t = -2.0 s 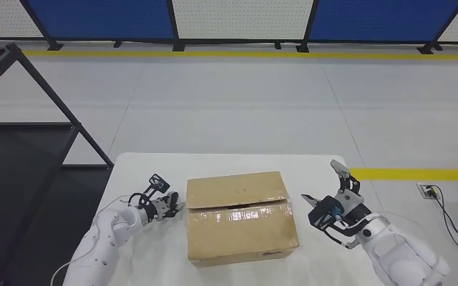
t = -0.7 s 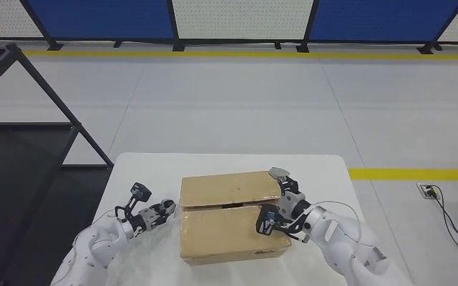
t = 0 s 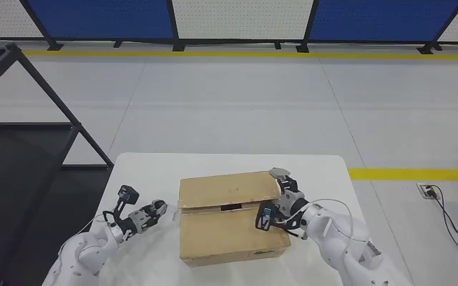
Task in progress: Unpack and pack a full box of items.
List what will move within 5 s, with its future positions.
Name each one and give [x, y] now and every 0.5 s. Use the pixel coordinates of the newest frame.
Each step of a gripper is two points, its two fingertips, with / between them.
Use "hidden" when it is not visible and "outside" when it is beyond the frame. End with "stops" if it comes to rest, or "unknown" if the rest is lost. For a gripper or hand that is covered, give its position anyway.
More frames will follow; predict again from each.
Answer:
clear packing tape strip: [174, 212] [167, 212] [157, 214] [152, 217] [148, 220] [148, 224] [149, 227] [147, 227] [146, 225] [142, 224] [139, 223]
robot's left gripper: [167, 204]/[167, 204] [155, 204]/[155, 204] [135, 209]/[135, 209] [119, 216]/[119, 216] [114, 221]/[114, 221] [116, 225]/[117, 225] [116, 231]/[116, 231] [112, 231]/[112, 231] [110, 230]/[110, 230] [105, 231]/[105, 231] [96, 228]/[96, 228]
robot's right gripper: [263, 206]/[274, 167] [265, 202]/[277, 162] [265, 199]/[277, 160] [263, 198]/[273, 159] [261, 198]/[271, 158] [259, 197]/[267, 157] stops

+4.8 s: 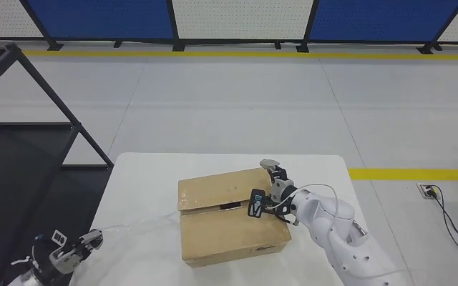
brown cardboard box: [233, 217] [233, 217] [233, 217] [233, 217] [233, 217] [234, 217] [234, 217] [233, 217] [223, 217] [212, 215] [212, 215]
clear packing tape strip: [140, 223] [137, 222] [141, 223] [146, 224] [151, 225] [153, 224] [155, 222] [155, 222] [150, 215] [145, 204] [145, 203]
robot's left gripper: [101, 231]/[101, 231] [93, 228]/[93, 228] [101, 235]/[101, 235] [99, 235]/[99, 235] [103, 249]/[86, 221] [105, 244]/[80, 221] [116, 248]/[89, 232] [117, 247]/[87, 232] [117, 246]/[88, 231] [117, 246]/[88, 231] [126, 238]/[102, 226]
robot's right gripper: [256, 198]/[265, 158] [256, 198]/[264, 158] [256, 198]/[264, 158] [256, 198]/[264, 158] [257, 197]/[265, 158] [257, 195]/[267, 156] [275, 190]/[293, 148] [296, 216]/[299, 173] [279, 237]/[277, 192] [269, 229]/[269, 184] [276, 209]/[287, 163]

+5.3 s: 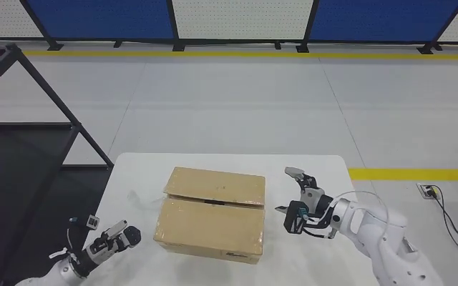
brown cardboard box: [212, 215] [212, 215] [212, 215] [212, 215] [212, 212] [213, 209] [213, 205] stops
robot's left gripper: [138, 232]/[122, 222] [156, 230]/[145, 220] [152, 231]/[137, 222] [129, 233]/[106, 222] [122, 232]/[95, 222] [120, 233]/[92, 224] [122, 235]/[95, 225] [122, 237]/[94, 227] [122, 238]/[94, 228] [126, 237]/[101, 227] [130, 236]/[106, 227]
robot's right gripper: [275, 211]/[287, 165] [275, 212]/[288, 167] [264, 210]/[273, 167] [258, 189]/[275, 147] [257, 179]/[279, 138] [258, 156]/[285, 124] [258, 161]/[284, 129] [256, 171]/[274, 137] [253, 163]/[276, 130] [262, 180]/[287, 137] [268, 183]/[292, 141]

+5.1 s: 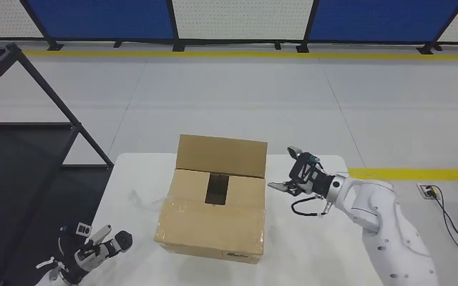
brown cardboard box: [213, 204] [213, 204] [212, 204] [212, 205] [210, 207] [209, 211] [208, 213] [206, 212] [204, 209] stops
small dark labelled bottle: hidden hidden hidden hidden hidden [218, 222] [218, 222] [217, 220] [215, 213] [213, 206] [213, 205]
robot's left gripper: [130, 236]/[106, 227] [121, 234]/[81, 227] [122, 233]/[81, 226] [120, 229]/[77, 221] [120, 229]/[77, 221] [120, 229]/[77, 221] [120, 229]/[77, 221] [127, 237]/[91, 229] [138, 256]/[105, 248] [148, 257]/[124, 247] [156, 252]/[140, 243]
robot's right gripper: [268, 188]/[289, 147] [258, 220]/[261, 186] [256, 224]/[259, 189] [252, 231]/[255, 205] [253, 246]/[246, 215] outside/[239, 251] outside/[242, 272] outside/[241, 268] outside/[240, 259] outside/[235, 253] outside/[238, 250]

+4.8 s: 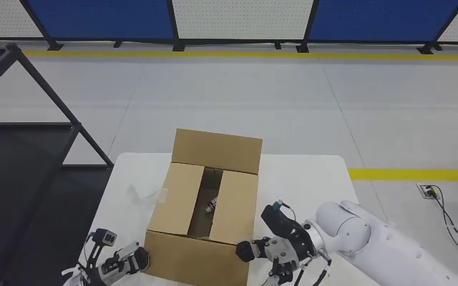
clear packing tape strip: [145, 197] [145, 196] [146, 196] [146, 196] [146, 196] [147, 196] [148, 198] [148, 198] [148, 198] [148, 198] [161, 193]
small dark labelled bottle: [213, 204] [214, 206] [216, 210] [217, 213] [217, 213] [217, 210] [219, 211] [219, 211] [219, 211] [219, 211] hidden
robot's left gripper: [153, 253]/[134, 244] [158, 252]/[144, 243] [123, 237]/[79, 232] [109, 222]/[69, 213] [135, 216]/[115, 205] [153, 215]/[140, 204] [151, 216]/[136, 206] [109, 214]/[74, 207] [115, 214]/[84, 205] [139, 217]/[120, 206] [159, 207]/[149, 195]
robot's right gripper: outside/[237, 250] outside/[238, 250] [268, 259]/[245, 221] [272, 244]/[248, 211] [254, 192]/[245, 192] [235, 191]/[234, 193] [227, 192]/[230, 197] [209, 185]/[221, 196] [190, 189]/[213, 202] [180, 186]/[208, 200] [178, 183]/[204, 197]

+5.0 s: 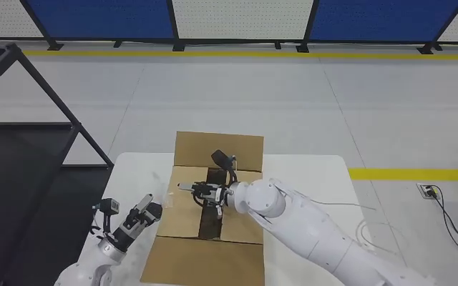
robot's left gripper: [159, 207]/[149, 195] [164, 209]/[155, 198] [143, 209]/[124, 201] [108, 208]/[77, 200] [108, 212]/[75, 204] [99, 212]/[56, 206] [99, 210]/[56, 204] [100, 214]/[44, 212] [121, 221]/[81, 212] [133, 223]/[105, 212] [139, 226]/[118, 213]
robot's right gripper: [178, 183]/[204, 197] [180, 183]/[206, 197] [180, 186]/[206, 199] [170, 190]/[197, 200] [153, 193]/[179, 200] [134, 184]/[161, 197] [133, 185]/[160, 199] [125, 188]/[152, 206] [122, 183]/[149, 201] [130, 179]/[150, 188] [143, 182]/[161, 190]

